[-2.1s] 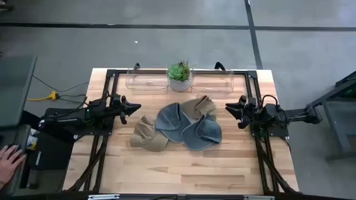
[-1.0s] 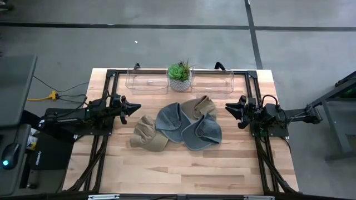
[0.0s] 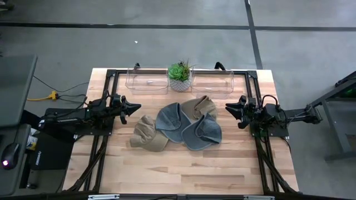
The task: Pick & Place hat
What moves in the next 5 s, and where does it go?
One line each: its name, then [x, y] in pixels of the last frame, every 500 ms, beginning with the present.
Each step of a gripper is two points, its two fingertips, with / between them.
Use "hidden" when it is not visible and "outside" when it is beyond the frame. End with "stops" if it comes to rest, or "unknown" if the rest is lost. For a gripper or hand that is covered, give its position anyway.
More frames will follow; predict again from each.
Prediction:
robot's left gripper: [141, 107]/[141, 107] [141, 107]/[141, 107] [141, 107]/[141, 107] [141, 107]/[141, 107] [141, 107]/[141, 107] [140, 117]/[140, 117] [140, 115]/[140, 115] [141, 114]/[140, 114] [136, 115]/[136, 114] [127, 112]/[130, 111] [133, 117]/[137, 118]

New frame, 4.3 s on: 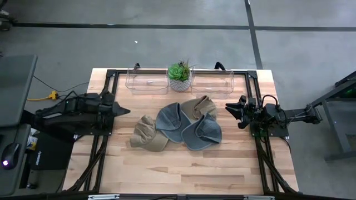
robot's left gripper: [128, 112]/[130, 111] [129, 118]/[133, 118] [139, 115]/[143, 117] [142, 112]/[145, 114] [142, 113]/[145, 116] [141, 114]/[143, 118] [143, 117]/[145, 120] [145, 118]/[146, 121] [146, 120]/[146, 121] [144, 119]/[144, 119] [142, 116]/[142, 116]

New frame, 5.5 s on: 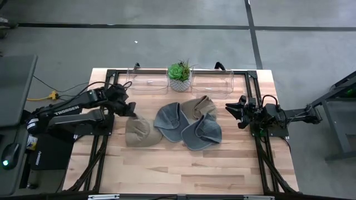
tan baseball cap: [142, 132] [141, 129] [136, 114] [138, 117] [142, 113] [142, 114] [143, 113] [145, 109] [147, 104] [148, 99] [149, 94]
robot's left gripper: [134, 115]/[134, 115] [135, 114]/[135, 114] [136, 106]/[136, 106] [136, 108]/[136, 108] [137, 106]/[137, 106] [138, 104]/[138, 104] [139, 101]/[139, 101] [140, 96]/[140, 96] [142, 90]/[142, 90] [142, 81]/[142, 81] [142, 78]/[142, 78]
robot's right gripper: [225, 108]/[225, 105] [225, 108]/[225, 105] [225, 108]/[225, 105] [225, 108]/[225, 105] [225, 106]/[226, 103] [223, 108]/[223, 106] [211, 110]/[212, 107] [183, 111]/[184, 107] [158, 116]/[162, 106] [146, 111]/[151, 101] [144, 106]/[151, 97]

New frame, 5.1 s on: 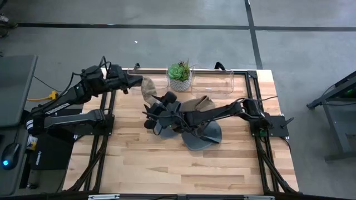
tan baseball cap: [150, 93] [150, 90] [149, 88] [149, 88] [149, 87] [156, 89] [163, 91] [173, 91] [186, 90] [199, 89] [209, 85]
robot's left gripper: [142, 77]/[142, 77] [142, 77]/[142, 77] [142, 77]/[142, 77] [143, 79]/[143, 79] [144, 84]/[143, 84] [141, 83]/[139, 83] [134, 83]/[132, 82] [134, 83]/[132, 84] [135, 85]/[133, 85] stops
robot's right gripper: [145, 104]/[151, 95] [145, 95]/[152, 87] [150, 93]/[153, 90] [152, 90]/[152, 90] [152, 89]/[153, 89] [153, 89]/[153, 89] [160, 84]/[160, 84] [185, 76]/[185, 76] [205, 77]/[205, 77] [211, 75]/[211, 75] [215, 69]/[215, 69]

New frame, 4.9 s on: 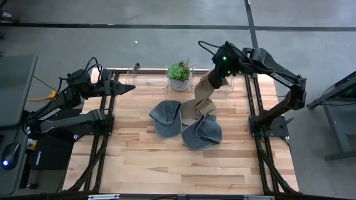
tan baseball cap: [208, 86] [212, 80] [213, 81] [213, 80] [213, 77] [212, 77] [209, 75] [208, 78] [212, 82] [216, 81] [217, 77]
robot's right gripper: [214, 71]/[214, 71] [218, 65]/[218, 65] [216, 67]/[216, 67] [213, 71]/[213, 71] [213, 64]/[213, 64] [210, 66]/[210, 66] [211, 65]/[211, 65] [211, 71]/[211, 71] [215, 79]/[215, 79] [216, 74]/[216, 74] [221, 63]/[221, 63]

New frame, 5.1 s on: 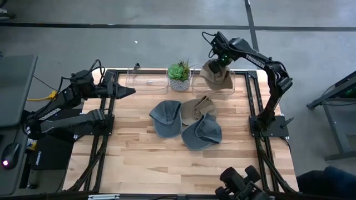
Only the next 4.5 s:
robot's right gripper: [221, 64]/[221, 64] [217, 66]/[217, 66] [214, 68]/[219, 65] [218, 67]/[223, 64] [223, 72]/[228, 69] [227, 72]/[227, 71] [222, 74]/[222, 73] [217, 72]/[217, 72] [219, 71]/[219, 71] [220, 68]/[221, 68]

